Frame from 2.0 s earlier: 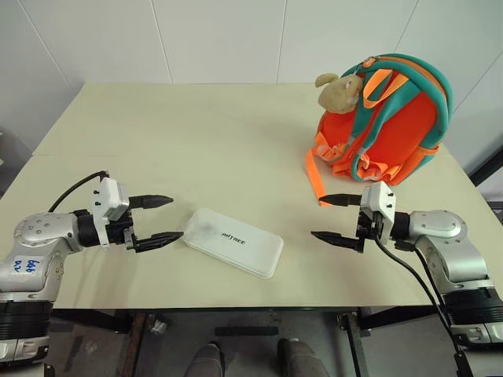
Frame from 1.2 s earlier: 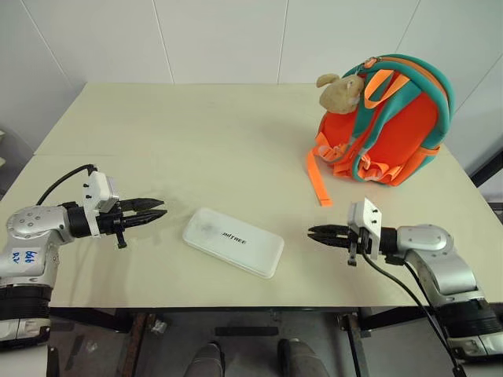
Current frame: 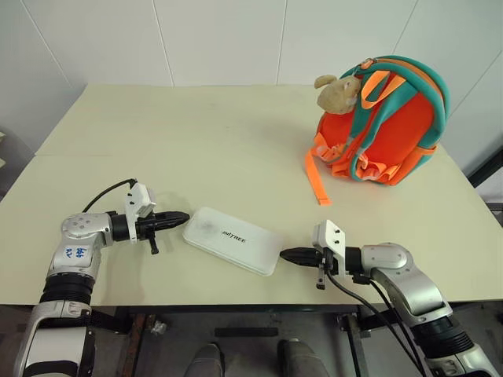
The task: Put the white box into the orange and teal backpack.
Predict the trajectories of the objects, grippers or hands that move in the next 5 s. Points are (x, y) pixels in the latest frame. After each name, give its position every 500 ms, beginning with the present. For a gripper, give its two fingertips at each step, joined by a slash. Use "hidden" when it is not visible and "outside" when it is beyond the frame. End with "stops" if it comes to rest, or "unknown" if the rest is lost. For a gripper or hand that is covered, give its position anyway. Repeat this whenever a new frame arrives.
white box: (233, 243) (237, 243) (253, 245) (270, 246) (281, 247) (281, 247) (281, 247) (281, 247) (273, 246) (277, 244) (258, 232)
left gripper: (189, 215)/(189, 218) (193, 219)/(193, 221) (206, 225)/(207, 231) (219, 231)/(221, 240) (215, 229)/(220, 246) (202, 231)/(208, 244) (223, 248)/(229, 249) (232, 249)/(240, 239) (245, 241)/(253, 238) (252, 236)/(258, 235) (235, 231)/(240, 229)
right gripper: (280, 253)/(280, 255) (284, 254)/(284, 258) (305, 244)/(304, 250) (326, 235)/(324, 243) (350, 221)/(345, 239) (350, 223)/(348, 248) (338, 238)/(334, 262) (330, 243)/(325, 270) (321, 242)/(317, 270) (325, 244)/(319, 274) (344, 216)/(333, 242)

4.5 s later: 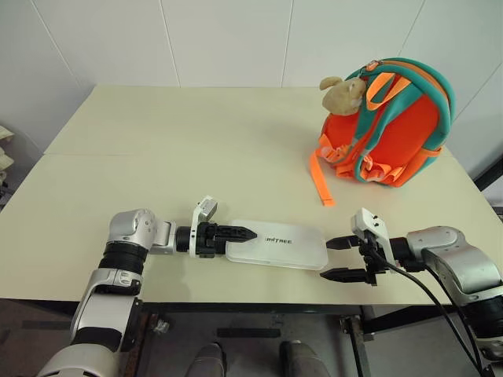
white box: (277, 244) (258, 232) (240, 221) (225, 208) (214, 205) (181, 188) (163, 176) (198, 147) (232, 157) (271, 148) hidden
orange and teal backpack: (386, 121) (386, 121) (386, 121) (381, 119) (373, 115) (337, 140) (321, 159) (323, 167) (326, 170) stops
tan plush keychain: (340, 94) (340, 94) (340, 94) (334, 92) (323, 88) (287, 128) (272, 156) (276, 165) (275, 166) (265, 162) (261, 164)
left gripper: (252, 236)/(258, 235) (235, 231)/(240, 229) (218, 225)/(223, 224) (204, 218)/(208, 216) (195, 217)/(199, 214) (164, 203)/(167, 200) (147, 193)/(150, 190) (178, 167)/(182, 164) (205, 170)/(209, 172) (251, 158)/(252, 161) (287, 154)/(287, 164)
right gripper: (325, 244)/(319, 274) (344, 216)/(333, 242) (363, 189)/(346, 210) (360, 148)/(342, 159) (322, 132)/(317, 130) (311, 165)/(307, 168) (308, 194)/(307, 200) (313, 209)/(311, 215) (311, 216)/(310, 221) (308, 218)/(307, 224) (305, 223)/(304, 229)

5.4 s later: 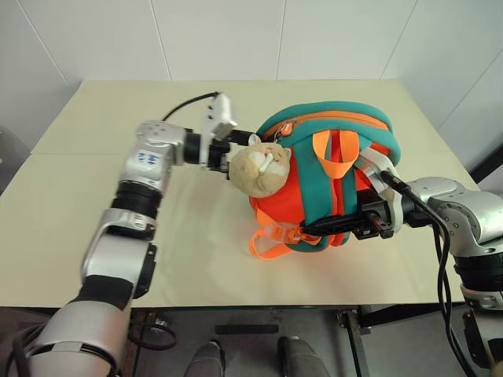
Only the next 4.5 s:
tan plush keychain: (259, 169) (248, 146) (256, 151) (258, 151) (254, 149) (256, 150) (247, 150) (221, 177) (231, 190) (217, 180)
left gripper: (265, 138)/(265, 172) (229, 142)/(233, 180) (242, 144)/(246, 162) (248, 141)/(252, 159) (248, 130)/(255, 162) (254, 133)/(262, 165) (246, 139)/(253, 163) (218, 163)/(224, 183) (225, 177)/(233, 195) (212, 167)/(220, 184)

